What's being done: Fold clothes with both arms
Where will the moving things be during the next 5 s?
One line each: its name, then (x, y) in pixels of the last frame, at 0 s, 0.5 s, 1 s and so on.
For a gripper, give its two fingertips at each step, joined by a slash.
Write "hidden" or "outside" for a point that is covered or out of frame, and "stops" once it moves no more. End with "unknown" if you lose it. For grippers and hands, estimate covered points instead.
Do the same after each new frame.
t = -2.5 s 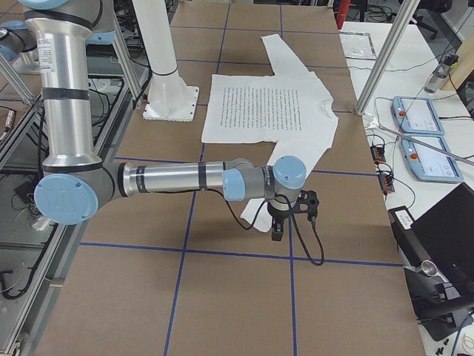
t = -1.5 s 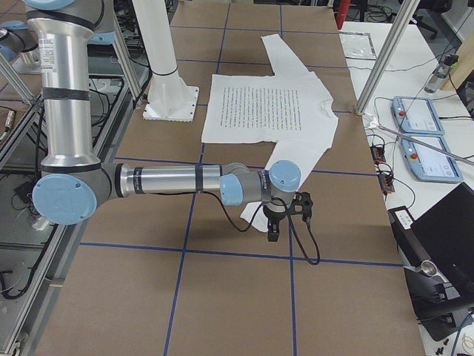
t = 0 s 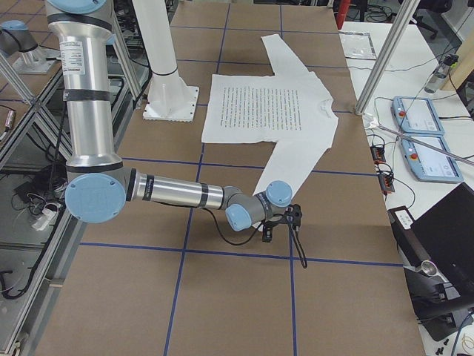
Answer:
white printed long-sleeve shirt: (276, 116) (276, 115) (276, 115) (276, 114) (276, 110) (276, 108) (275, 105) stops
robot's left gripper: outside outside outside outside outside outside outside outside outside (276, 2)/(272, 8) (279, 14)/(275, 20)
robot's right gripper: (266, 220)/(265, 237) (266, 227)/(265, 233) (267, 219)/(267, 219) (278, 180)/(278, 180) (293, 122)/(293, 122) (302, 80)/(302, 81) (286, 66)/(286, 66) (283, 62)/(283, 62) (287, 56)/(284, 62) (288, 50)/(280, 65) (291, 82)/(282, 97)

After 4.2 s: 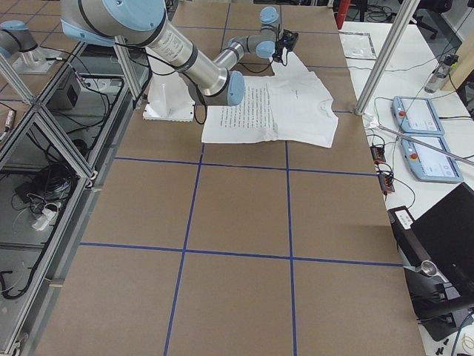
robot's left gripper: outside/(273, 1) (276, 9)/(272, 15) (280, 18)/(278, 24) (280, 23)/(279, 29) (278, 30)/(276, 34) (276, 33)/(274, 37) stops
robot's right gripper: (288, 51)/(282, 62) (288, 62)/(280, 77) (293, 105)/(285, 121) (292, 134)/(287, 153) stops

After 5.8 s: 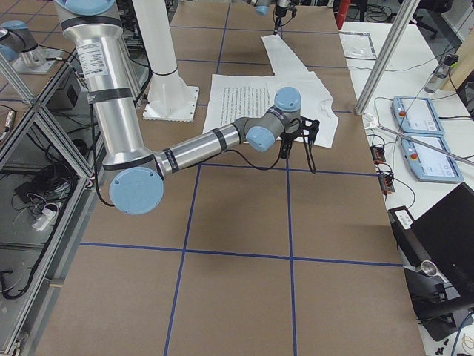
robot's left gripper: (274, 35)/(274, 35) (276, 31)/(275, 32) (277, 31)/(277, 34) (275, 34)/(274, 37) (275, 35)/(275, 37) (275, 36)/(275, 37) (279, 35)/(279, 35) (284, 40)/(284, 40) (279, 69)/(279, 69) (278, 107)/(278, 107) (280, 119)/(280, 119)
robot's right gripper: (292, 138)/(287, 157) (293, 137)/(288, 156) (293, 137)/(287, 156) (293, 137)/(287, 156) (293, 137)/(287, 156) (293, 137)/(287, 157) (292, 139)/(286, 158) (293, 150)/(288, 169) (292, 169)/(288, 190) (291, 174)/(287, 195) (288, 173)/(284, 194)

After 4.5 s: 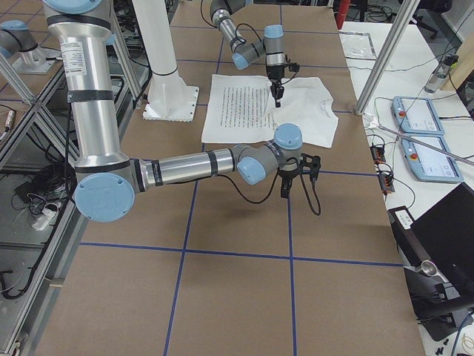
robot's left gripper: (278, 108)/(278, 108) (280, 119)/(280, 119) (279, 119)/(283, 121) (276, 114)/(280, 116) (272, 97)/(275, 99) (270, 78)/(271, 81) (260, 56)/(259, 58) (257, 50)/(256, 52) stops
robot's right gripper: (290, 174)/(287, 195) (288, 173)/(284, 194) (287, 172)/(283, 192) (286, 166)/(282, 186) (277, 148)/(269, 167) (262, 135)/(252, 152) (242, 131)/(230, 146) (221, 133)/(208, 145) (209, 132)/(197, 143) stops

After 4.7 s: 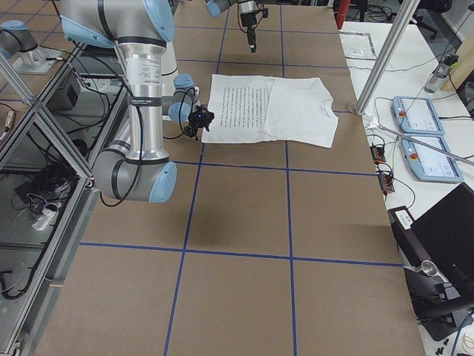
robot's left gripper: (255, 51)/(254, 53) (255, 51)/(254, 53) (255, 50)/(253, 53) (254, 50)/(253, 53) (254, 50)/(253, 53) (240, 59)/(240, 62) (220, 67)/(221, 72) (212, 71)/(213, 76) (211, 73)/(213, 77) stops
robot's right gripper: (208, 131)/(197, 140) (208, 134)/(198, 142) (208, 135)/(199, 142) (207, 136)/(200, 142) (204, 139)/(204, 139) (205, 135)/(205, 135) stops

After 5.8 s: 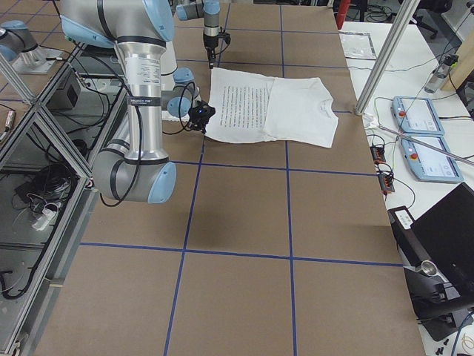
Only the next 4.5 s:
white printed long-sleeve shirt: (274, 109) (269, 108) (268, 108) (275, 110) (282, 110) (286, 110) (290, 111) stops
robot's left gripper: (211, 69)/(211, 69) (207, 65)/(207, 65) (209, 59)/(209, 59) (242, 61)/(242, 61) (274, 64)/(274, 64) (293, 67)/(293, 67) (300, 70)/(300, 70) (302, 71)/(302, 71) (303, 68)/(304, 69) (304, 65)/(305, 67)
robot's right gripper: (204, 133)/(204, 133) (193, 130)/(192, 130) (202, 126)/(202, 127) (237, 118)/(237, 119) (276, 121)/(276, 121) (304, 127)/(304, 127) (317, 135)/(316, 136) (317, 138)/(317, 138) (322, 132)/(316, 139) (302, 133)/(293, 141)

